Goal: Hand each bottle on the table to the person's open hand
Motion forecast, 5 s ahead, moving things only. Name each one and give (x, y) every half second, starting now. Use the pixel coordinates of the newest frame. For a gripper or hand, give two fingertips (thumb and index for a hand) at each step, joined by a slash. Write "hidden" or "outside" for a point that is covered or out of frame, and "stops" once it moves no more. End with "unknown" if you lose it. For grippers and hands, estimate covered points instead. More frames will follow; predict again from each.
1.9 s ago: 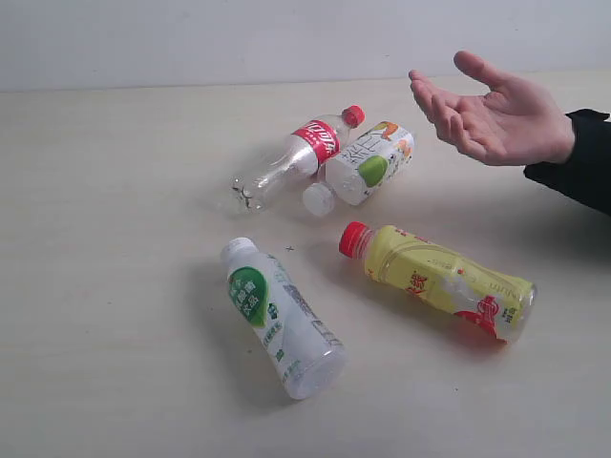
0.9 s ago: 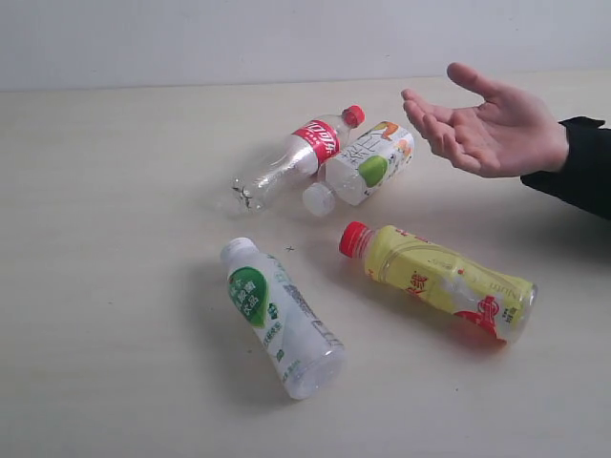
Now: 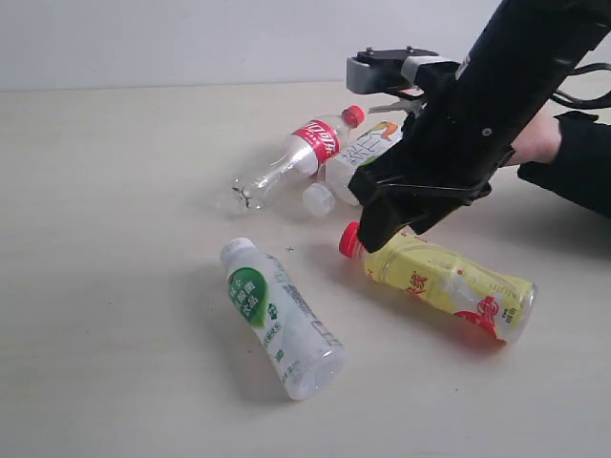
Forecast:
white bottle with green label: (284, 319) (284, 319) (280, 321) (280, 322) (281, 322) (281, 322) (285, 323) (474, 130) (510, 123) (507, 149) (499, 162)
person's hand: (449, 69)/(402, 90) (449, 70)/(402, 91) (448, 72)/(401, 94) (446, 77)/(399, 99) (445, 80)/(398, 103) (444, 83)/(396, 107) (442, 85)/(394, 114) (441, 91)/(387, 128) (453, 104)/(394, 123) (457, 110)/(398, 125) (457, 110)/(399, 128)
robot's right gripper: (369, 246)/(415, 226) (274, 293)/(331, 248) (240, 343)/(291, 294) (237, 342)/(289, 295) (238, 344)/(291, 298) (244, 352)/(297, 304) (259, 361)/(300, 323) (387, 153)/(438, 121) (473, 148)/(526, 134) (460, 174)/(509, 160) (463, 182)/(513, 168)

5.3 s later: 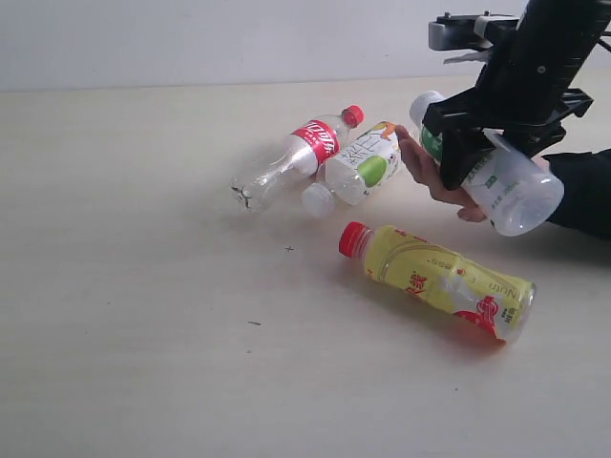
white bottle with green label: (488, 165) (483, 165) (478, 166) (477, 164) (478, 159) (541, 76) hidden hidden hidden hidden hidden
person's hand: (456, 107)/(398, 128) (454, 102)/(394, 131) (452, 97)/(389, 133) (458, 97)/(389, 132) (468, 100)/(392, 129) (516, 7)/(453, 34) outside outside outside (487, 58)/(405, 98) (453, 99)/(380, 138)
robot's right gripper: (447, 186)/(495, 176) (441, 193)/(497, 181) (439, 192)/(498, 179) (435, 185)/(494, 172) (455, 98)/(519, 81) outside outside outside outside outside outside

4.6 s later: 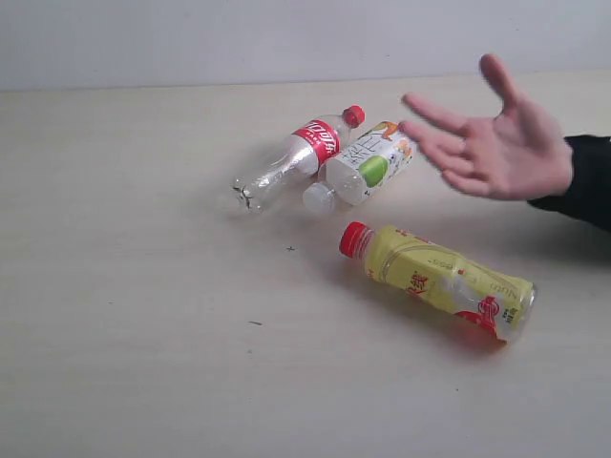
yellow bottle with red cap: (439, 281) (439, 281) (439, 281) (439, 281) (439, 281) (439, 281) (440, 282) (445, 287) (450, 292) (474, 195) (501, 71)
person's hand: (487, 58)/(405, 98) (445, 110)/(373, 148) (442, 112)/(373, 152) (442, 110)/(374, 149) (442, 110)/(374, 147) (442, 110)/(374, 147) (441, 111)/(373, 148) (441, 112)/(374, 149) stops
robot's right gripper: outside outside outside (494, 263)/(530, 227) (506, 286)/(518, 228) (465, 316)/(485, 257) (444, 319)/(465, 262) (437, 329)/(458, 275) (448, 339)/(467, 292) (442, 301)/(474, 255) (458, 79)/(521, 44)

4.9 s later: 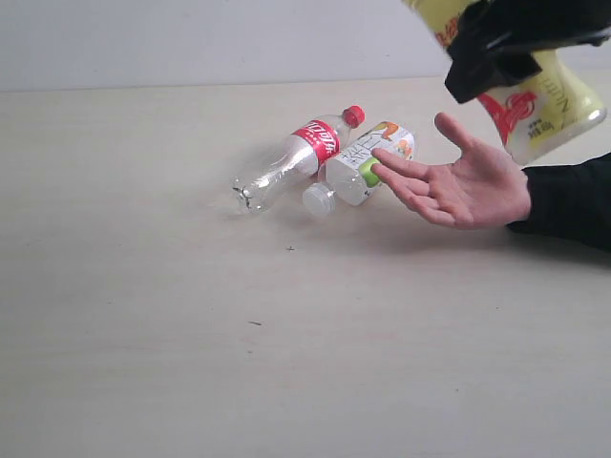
yellow bottle with red cap: (504, 62) (490, 105) (475, 147) (464, 181) (464, 182) (464, 182) (466, 182) (464, 178) hidden hidden hidden
person's hand: (440, 117)/(374, 152) (442, 116)/(376, 152) (445, 115)/(378, 152) (447, 114)/(379, 153) (448, 114)/(380, 153) (449, 113)/(382, 153) (451, 108)/(382, 152) (453, 100)/(385, 149) outside outside outside
robot's right gripper: (453, 91)/(515, 54) (455, 158)/(513, 136) (434, 195)/(489, 178) (430, 207)/(484, 191) (430, 206)/(484, 190) (427, 207)/(487, 189) (430, 162)/(492, 143) (517, 51)/(518, 50) outside outside outside

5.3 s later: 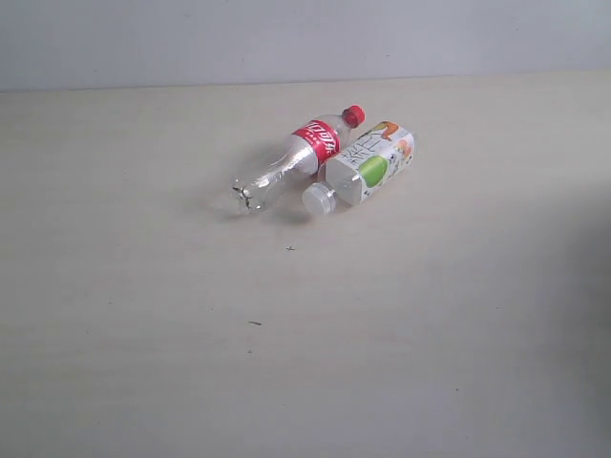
person's hand: outside (598, 1)/(549, 2) (470, 95)/(403, 147) (444, 115)/(373, 173) (444, 116)/(373, 171) (443, 118)/(372, 172) (442, 119)/(372, 171) (442, 119)/(374, 169) (442, 119)/(377, 167) (442, 118)/(380, 162) (443, 117)/(382, 159)
robot's left gripper: outside outside outside outside outside outside outside outside (36, 15)/(37, 16) (206, 87)/(207, 87) (248, 106)/(283, 127)

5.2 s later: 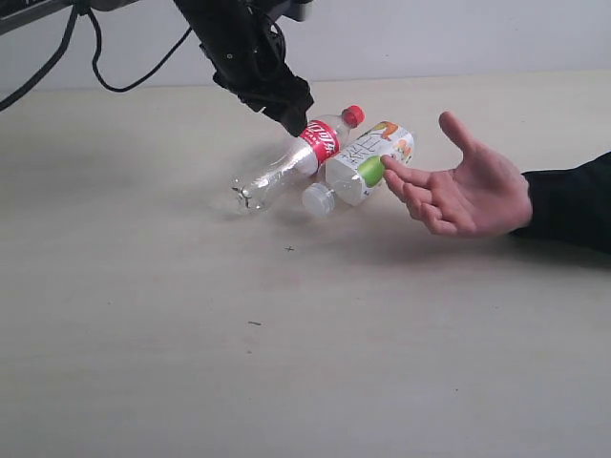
clear cola bottle with red label: (297, 159) (297, 159) (297, 159) (295, 159) (295, 157) (279, 112) (327, 95) (391, 87) (434, 91) (449, 163) (472, 203)
robot's left gripper: (263, 108)/(301, 132) (263, 138)/(301, 166) (264, 157)/(299, 187) (266, 161)/(298, 189) (273, 166)/(293, 183) (255, 142)/(281, 157) (275, 78)/(314, 83) (380, 99)/(430, 108) (394, 71)/(390, 116) (407, 111)/(369, 137) (466, 143)/(426, 169)

